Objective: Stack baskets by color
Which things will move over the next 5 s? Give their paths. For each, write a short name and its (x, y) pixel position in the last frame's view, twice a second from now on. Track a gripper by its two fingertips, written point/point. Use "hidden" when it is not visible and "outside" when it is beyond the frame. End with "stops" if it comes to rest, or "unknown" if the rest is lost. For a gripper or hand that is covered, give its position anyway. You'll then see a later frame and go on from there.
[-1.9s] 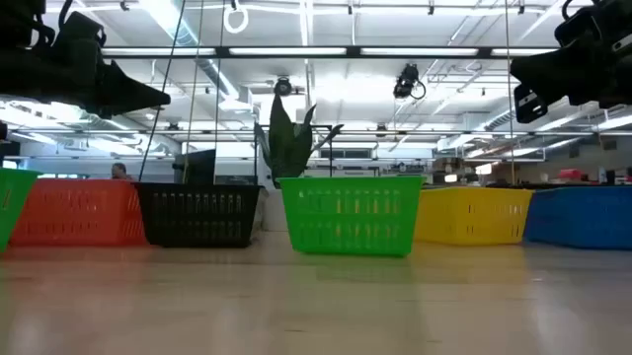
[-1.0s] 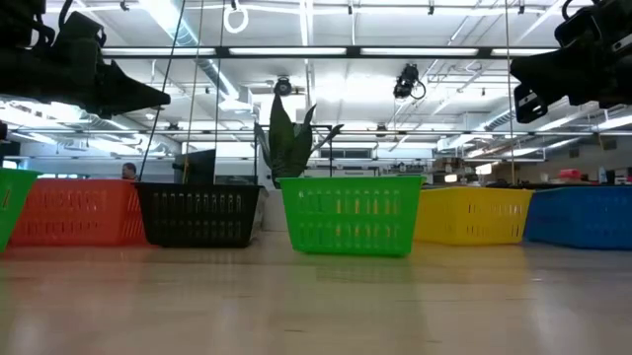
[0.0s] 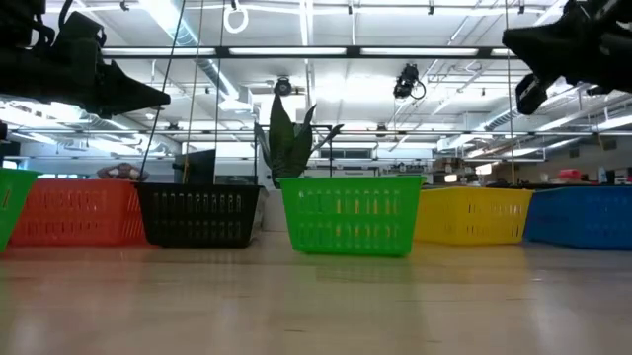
blue plastic basket: hidden hidden hidden hidden hidden hidden (493, 198) (508, 193) hidden hidden hidden
robot's right gripper: (500, 34)/(497, 38) (471, 48)/(470, 49) (458, 141)/(459, 141) (510, 174)/(514, 170) (490, 203)/(497, 197) (494, 211)/(495, 210) (489, 188)/(489, 188) (516, 205)/(515, 205) (527, 210)/(524, 210) (526, 210)/(525, 210) (534, 206)/(529, 202)

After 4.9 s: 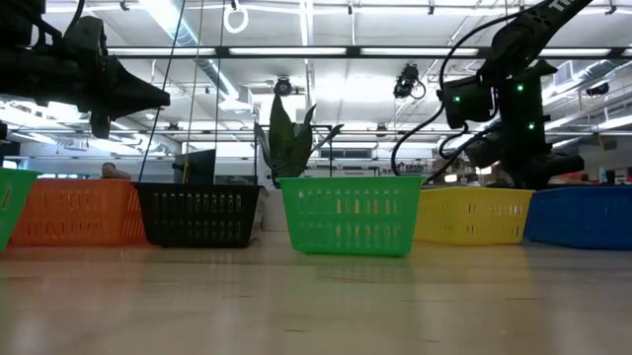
green plastic basket: (351, 215) (351, 215) (351, 215) (351, 215) (335, 215) (319, 215) (309, 215) stops
red plastic basket: hidden hidden hidden hidden hidden hidden (431, 139) (527, 124) (579, 175) (592, 217) (592, 217)
robot's right gripper: (533, 206)/(529, 203) (506, 188)/(502, 183) (439, 171)/(441, 168) (380, 173)/(386, 173) (388, 215)/(397, 211) (381, 181)/(382, 181) (338, 55)/(338, 55) outside outside (408, 43)/(400, 56) (408, 189)/(416, 186)

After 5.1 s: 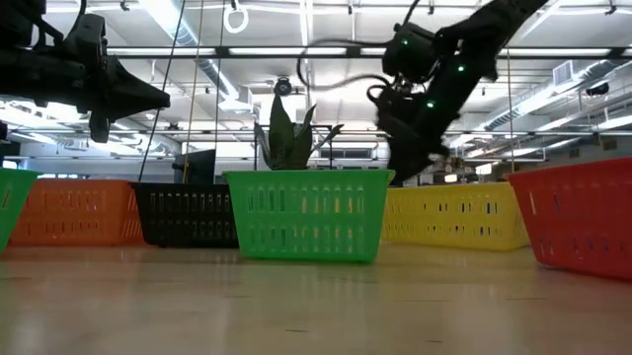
robot's right gripper: (377, 184)/(385, 185) (338, 193)/(345, 193) (357, 213)/(357, 213) (393, 213)/(393, 213) (375, 200)/(375, 200) (371, 215)/(371, 215) (369, 214)/(368, 211) (390, 186)/(393, 183) (470, 183)/(476, 180) (504, 203)/(511, 197) (516, 226)/(518, 220)

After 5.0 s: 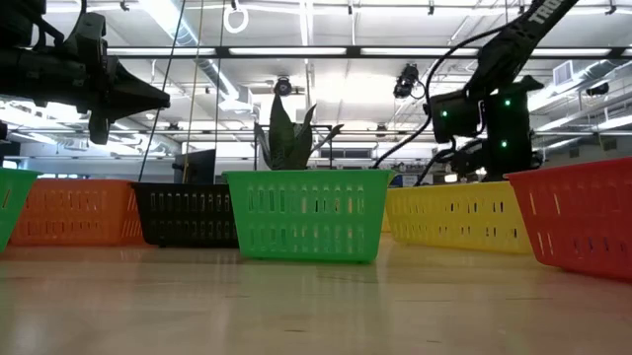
robot's right gripper: (516, 226)/(518, 220) (433, 208)/(434, 207) (404, 215)/(407, 215) (399, 186)/(408, 185) (434, 202)/(436, 200) (404, 202)/(404, 202) (366, 180)/(366, 178) (353, 202)/(354, 198) (353, 201)/(353, 200) (354, 198)/(354, 193) (392, 180)/(398, 177)

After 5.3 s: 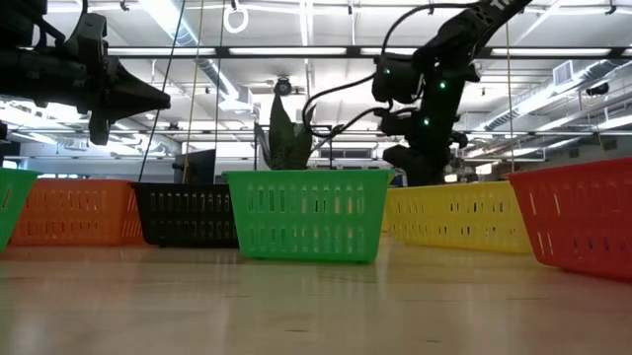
yellow plastic basket: (367, 211) (365, 211) (353, 211) (341, 211) stops
robot's right gripper: (413, 194)/(423, 188) (426, 213)/(436, 207) (397, 201)/(398, 200) (386, 201)/(387, 201) (382, 200)/(382, 199) (382, 199)/(382, 193) (380, 159)/(385, 157) (440, 177)/(441, 177) (467, 196)/(467, 196) (444, 198)/(444, 198) (441, 182)/(441, 182)

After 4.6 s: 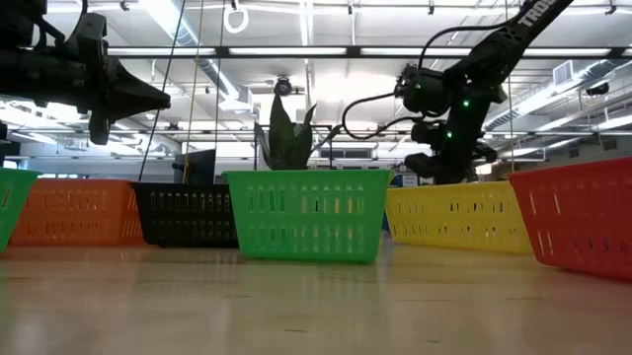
blue plastic basket: (397, 211) (391, 211) (384, 211) (379, 211) stops
robot's left gripper: (168, 103)/(169, 100) (168, 103)/(169, 100) (168, 103)/(169, 100) (168, 103)/(169, 100) (168, 103)/(169, 100) (168, 103)/(169, 100) (168, 103)/(169, 100) (168, 103)/(169, 100) (168, 103)/(169, 100) (159, 12)/(157, 8) (149, 136)/(149, 136)
robot's right gripper: (439, 196)/(439, 196) (450, 185)/(450, 184) (444, 218)/(444, 218) (429, 209)/(429, 209) (427, 196)/(427, 196) (391, 182)/(391, 182) (402, 197)/(402, 197) (395, 191)/(395, 191) (352, 132)/(352, 132) (351, 38)/(351, 38) (356, 48)/(356, 48)

